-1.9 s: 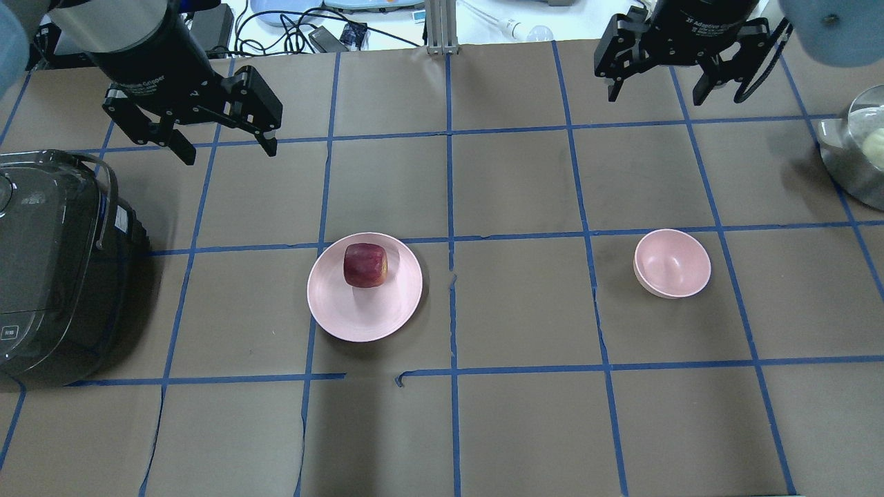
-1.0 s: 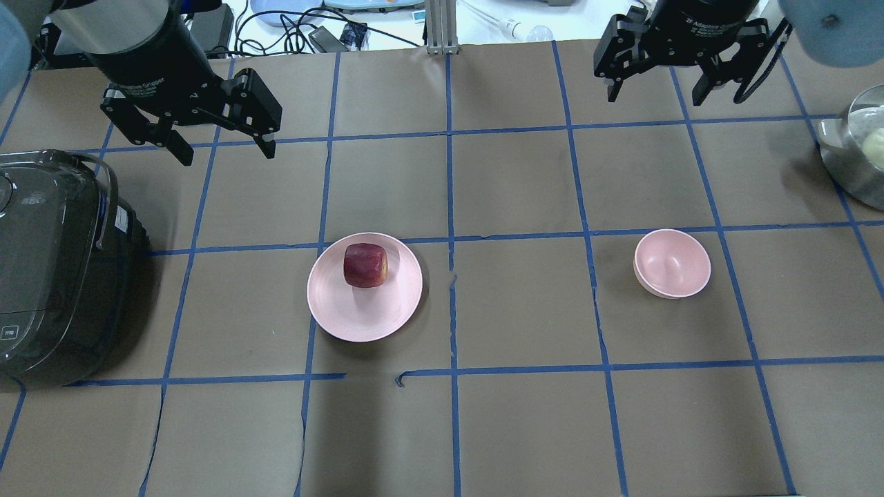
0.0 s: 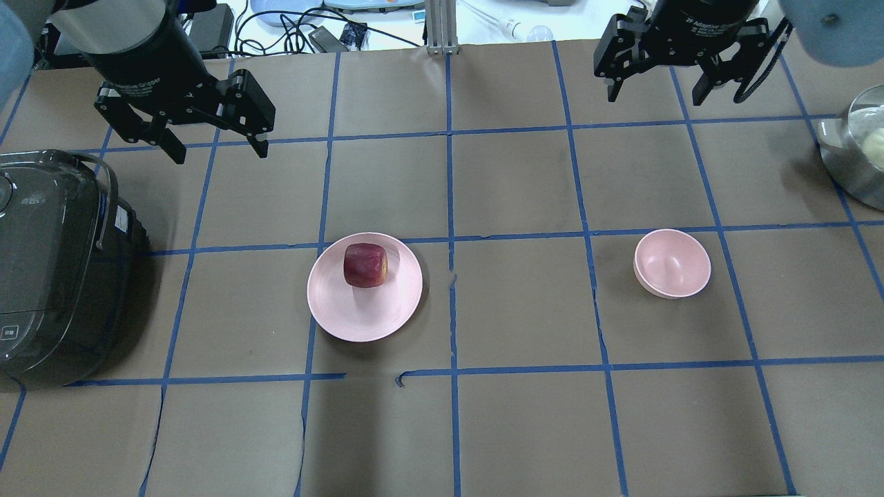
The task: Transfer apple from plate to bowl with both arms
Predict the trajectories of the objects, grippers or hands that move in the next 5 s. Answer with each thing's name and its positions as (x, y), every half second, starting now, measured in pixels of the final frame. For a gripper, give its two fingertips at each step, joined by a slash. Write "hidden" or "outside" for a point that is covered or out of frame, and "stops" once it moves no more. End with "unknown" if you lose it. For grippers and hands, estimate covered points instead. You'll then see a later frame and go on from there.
red apple: (366, 265) (366, 265) (366, 265) (366, 265) (366, 265) (366, 265) (366, 265) (366, 265) (366, 263) (366, 253) (370, 232)
small pink bowl: (671, 264) (671, 264) (671, 264) (671, 264) (671, 264) (671, 264) (671, 264) (671, 264) (673, 265) (671, 253) (607, 236)
robot's left gripper: (187, 159)/(262, 153) (188, 159)/(264, 152) (195, 153)/(269, 146) (245, 169)/(311, 164) (311, 211)/(364, 207) (341, 236)/(391, 235) (346, 253)/(394, 252) (346, 268)/(393, 268) (352, 269)/(388, 269) (351, 258)/(388, 257) (355, 238)/(393, 237)
robot's right gripper: (617, 95)/(695, 100) (617, 94)/(695, 99) (617, 94)/(695, 99) (619, 94)/(697, 99) (667, 95)/(744, 92) (750, 121)/(821, 113) (744, 200)/(802, 194) (694, 268)/(743, 262) (696, 277)/(715, 275) (702, 256)/(704, 255) (644, 236)/(647, 236)

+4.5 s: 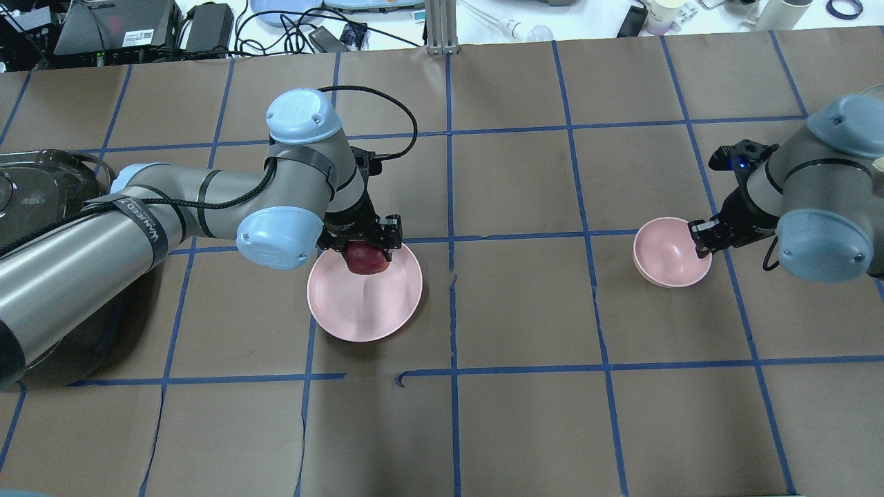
red apple: (366, 253) (370, 231) (393, 233) (410, 237) (434, 230) (467, 237) (502, 246) (520, 262) (524, 272) (530, 287) (526, 282)
small pink bowl: (671, 253) (604, 235) (544, 263) (528, 282) stops
robot's left gripper: (352, 257)/(388, 257) (356, 238)/(394, 236) (377, 237)/(416, 233) (394, 243)/(433, 238) (416, 238)/(454, 228) (457, 254)/(495, 243) (481, 253)/(520, 239) (502, 268)/(540, 255) (506, 278)/(544, 267) (501, 279)/(546, 266) (462, 244)/(517, 236)
robot's right gripper: (701, 254)/(703, 254) (642, 236)/(644, 236) (572, 263)/(574, 264) (548, 282)/(565, 284) (560, 227)/(613, 232) (639, 190)/(697, 194) (678, 125)/(750, 126) (654, 82)/(734, 83) (614, 76)/(693, 81) stops

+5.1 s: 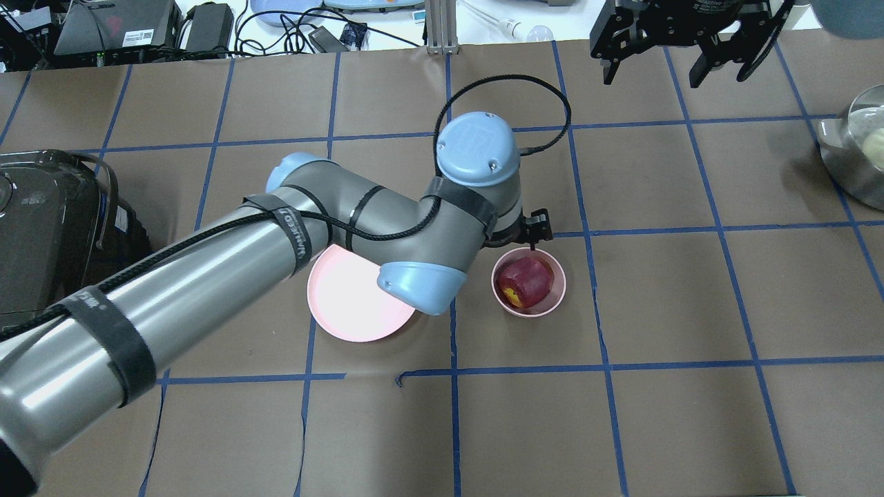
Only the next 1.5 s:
robot's left gripper: (451, 237)/(506, 230) (349, 198)/(410, 199) (229, 156)/(298, 155) (182, 146)/(255, 149)

